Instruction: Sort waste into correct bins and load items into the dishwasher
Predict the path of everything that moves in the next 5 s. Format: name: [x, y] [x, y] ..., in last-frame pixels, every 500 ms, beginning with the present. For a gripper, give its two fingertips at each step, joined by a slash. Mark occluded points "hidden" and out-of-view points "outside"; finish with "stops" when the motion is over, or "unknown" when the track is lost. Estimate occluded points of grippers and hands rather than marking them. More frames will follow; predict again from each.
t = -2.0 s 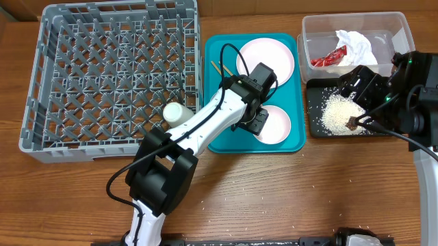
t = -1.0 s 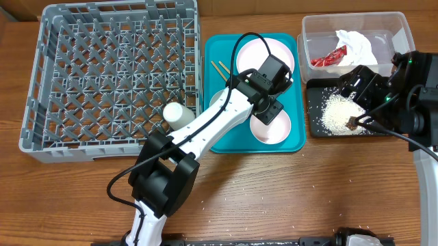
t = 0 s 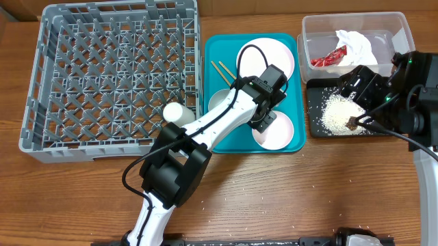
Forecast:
small pink bowl: [273, 130] [257, 100] [205, 37] [158, 13] [160, 18] [159, 16] [167, 19] [178, 30] [182, 39] stops
grey-white bowl: [228, 107] [228, 107] [228, 107] [228, 107] [228, 107] [228, 107] [228, 107] [228, 107] [228, 107] [229, 109] [223, 94]
robot's left gripper: [257, 120]/[258, 121] [254, 107]/[254, 107] [168, 23]/[168, 23] [152, 14]/[152, 14] [153, 16]/[153, 16] [150, 12]/[150, 12] [157, 17]/[158, 17] [175, 21]/[186, 29] [205, 36]/[217, 48] [216, 83]/[230, 95] [224, 99]/[224, 99]

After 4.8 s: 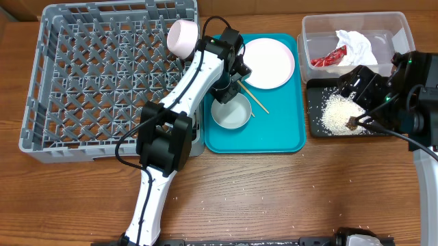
grey-white bowl: [231, 111] [210, 69] [177, 56] [155, 61] [156, 63] [162, 58] [171, 65] [176, 72] [179, 76] stops
robot's left gripper: [222, 97]/[226, 100] [223, 82]/[223, 82] [138, 48]/[138, 48] [148, 58]/[148, 58] [147, 56]/[147, 56] [153, 55]/[153, 55] [156, 64]/[159, 66] [161, 77]/[172, 82] [184, 65]/[203, 73] [230, 54]/[249, 57] [234, 60]/[251, 59]

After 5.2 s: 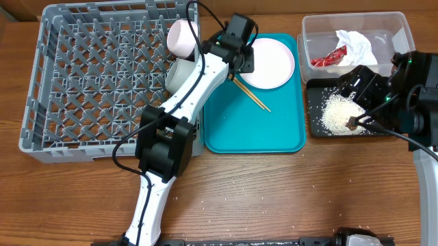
pale pink plate: [266, 63] [266, 63] [266, 63] [266, 63] [266, 65] [267, 66] [258, 59] [250, 51] hidden hidden [139, 20]
robot's left gripper: [234, 64]/[248, 63] [231, 69]/[247, 67] [235, 70]/[249, 69] [236, 70]/[244, 69] [237, 69]/[241, 69] [238, 69]/[239, 69] [234, 69]/[234, 69] [198, 19]/[198, 19] [120, 0]/[120, 0] [103, 2]/[103, 2] [116, 17]/[121, 19]

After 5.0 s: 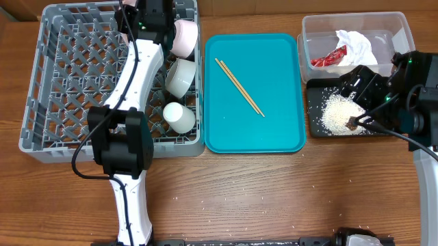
pale pink plate: [139, 20] [143, 25] [143, 29] stops
robot's left gripper: [116, 17]/[121, 19] [122, 22]/[150, 32] [178, 35]/[199, 42] [254, 82]/[278, 95] [242, 85]/[269, 96] [240, 87]/[264, 99] [241, 88]/[263, 100] [242, 86]/[264, 98] [242, 85]/[265, 98] [240, 91]/[265, 105] [228, 110]/[254, 124]

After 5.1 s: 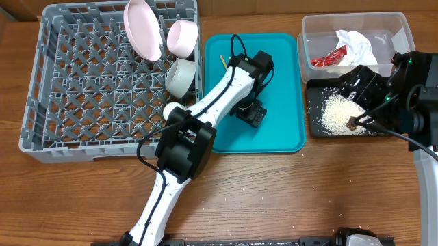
wooden chopstick: [238, 86] hidden [242, 88] [242, 88] [242, 88] [242, 88] [242, 88] [239, 89] [236, 79] [206, 60] [160, 61]
wooden chopstick: [235, 87] [235, 86] [235, 86] [235, 86] [235, 86] [235, 86] [232, 87] [221, 90] [216, 92] stops
robot's left gripper: [225, 111]/[251, 125] [220, 87]/[248, 97] [234, 68]/[264, 70] [234, 71]/[263, 71] [234, 74]/[262, 74] [235, 74]/[264, 74] [237, 81]/[253, 81] [233, 98]/[241, 98] [235, 97]/[236, 97] [205, 58]/[205, 58] [160, 85]/[160, 85]

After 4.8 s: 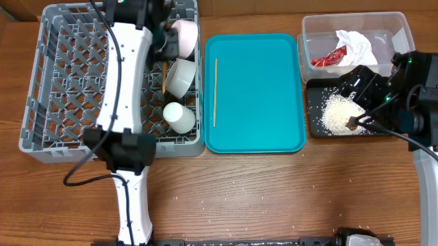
wooden chopstick: [165, 53] [153, 72] [152, 89] [159, 94] hidden hidden [161, 94] [161, 94] [161, 94] [161, 94] hidden
wooden chopstick: [216, 92] [216, 92] [216, 92] [216, 92] [216, 92] [216, 92] [216, 92] [221, 93] [228, 94] [223, 85] [198, 60]
robot's left gripper: [165, 61]/[165, 61] [148, 85]/[148, 85] [151, 92]/[151, 92] [142, 87]/[169, 87] [192, 66]/[216, 69] [215, 80]/[238, 84] [214, 86]/[236, 89] [213, 90]/[234, 92] [226, 93]/[229, 94] [230, 85]/[230, 85] [161, 54]/[162, 54]

